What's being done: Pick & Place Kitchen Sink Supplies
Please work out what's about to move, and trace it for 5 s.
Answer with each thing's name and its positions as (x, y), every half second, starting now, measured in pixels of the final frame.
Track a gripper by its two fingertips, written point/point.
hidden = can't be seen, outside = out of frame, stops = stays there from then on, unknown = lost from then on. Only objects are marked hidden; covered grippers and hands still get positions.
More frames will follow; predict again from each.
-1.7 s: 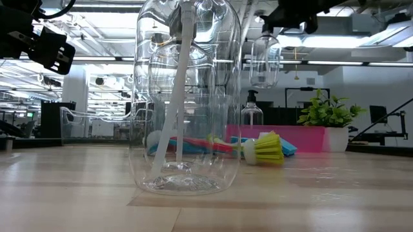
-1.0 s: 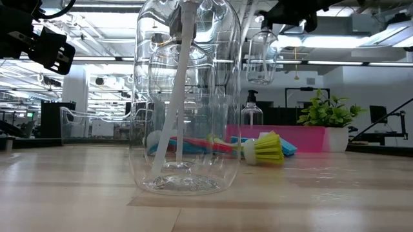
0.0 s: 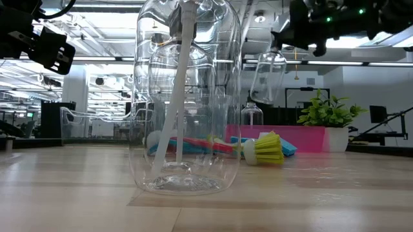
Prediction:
small clear pump bottle: (269, 73) (264, 85) (260, 97) (255, 106) (255, 109) (255, 111) (254, 114) (254, 116) (253, 115) stops
small clear pump bottle: (252, 122) (252, 122) (252, 122) (252, 122) (252, 122) (252, 122) (252, 122) (252, 122) (252, 122) (260, 122) (263, 122)
right gripper: (274, 39)/(276, 35) (267, 53)/(269, 50) (261, 66)/(263, 63) (255, 74)/(257, 71) (254, 78)/(256, 75) (252, 80)/(254, 77) (252, 83)/(254, 80) (252, 86)/(254, 82) (248, 85)/(250, 82) stops

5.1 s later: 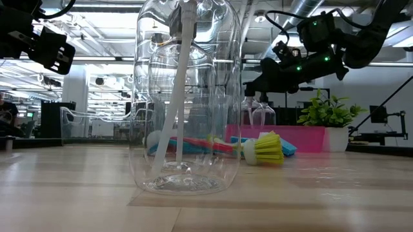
right gripper: (246, 87)/(248, 84) (249, 87)/(251, 84) (249, 85)/(256, 87) (257, 75)/(264, 79) (267, 62)/(273, 68) (277, 50)/(282, 57) (276, 48)/(280, 56) (286, 39)/(291, 51) (303, 27)/(311, 44) (321, 15)/(330, 36) (310, 16)/(320, 27)

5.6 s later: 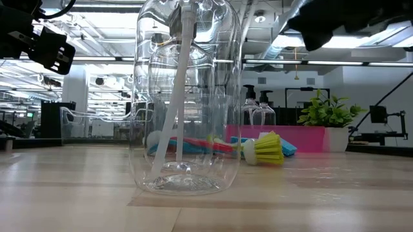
right gripper: (288, 22)/(299, 14) (277, 25)/(289, 11) (267, 23)/(282, 5) (253, 31)/(265, 14) (247, 38)/(258, 20) (246, 39)/(257, 19) (245, 42)/(256, 22) (244, 42)/(254, 23) (239, 39)/(249, 18) (219, 40)/(233, 16) (202, 40)/(219, 13)

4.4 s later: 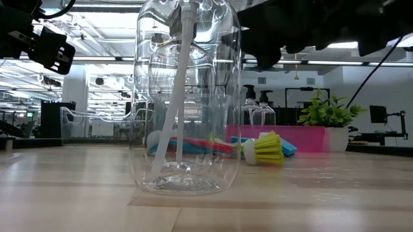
clear bottle with black pump: (181, 97) (181, 97) (181, 97) (181, 97) (181, 97) (181, 97) (179, 95) (176, 95) (174, 96) stops
right gripper: (223, 39)/(236, 17) (203, 41)/(221, 14) (196, 38)/(210, 10) (189, 34)/(199, 10) (182, 31)/(189, 10) (177, 27)/(181, 14) (171, 23)/(175, 16) (166, 26)/(170, 18) (162, 31)/(166, 19) (157, 32)/(161, 16) (152, 32)/(158, 15)

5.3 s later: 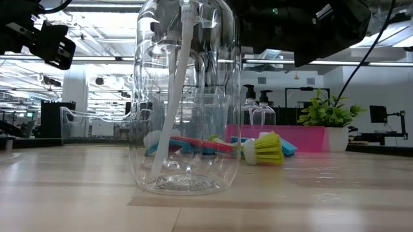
clear bottle with black pump: (172, 95) (173, 95) (174, 94) (175, 93) (184, 72) (201, 44) (247, 26) (283, 38) (288, 57) (286, 73) (273, 86)
right gripper: (151, 28)/(159, 15) (152, 29)/(159, 17) (153, 31)/(160, 20) (154, 31)/(161, 22) (171, 16)/(176, 11) (187, 1)/(191, 0) outside (279, 5)/(283, 1) (276, 21)/(280, 17) (272, 37)/(277, 34) (259, 54)/(264, 51)

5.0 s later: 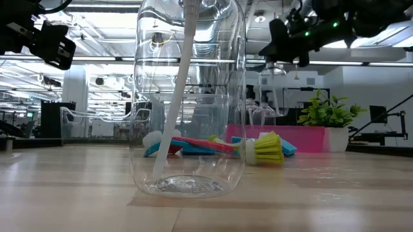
clear bottle with black pump: (273, 86) (273, 97) (272, 106) (270, 108) stops
right gripper: (259, 54)/(264, 51) (258, 67)/(263, 64) (257, 78)/(262, 75) (255, 79)/(259, 76) (254, 79)/(258, 77) (254, 81)/(258, 79) (253, 80)/(258, 78) (252, 79)/(257, 77) (251, 78)/(258, 78) (250, 75)/(260, 78) (250, 72)/(263, 78)

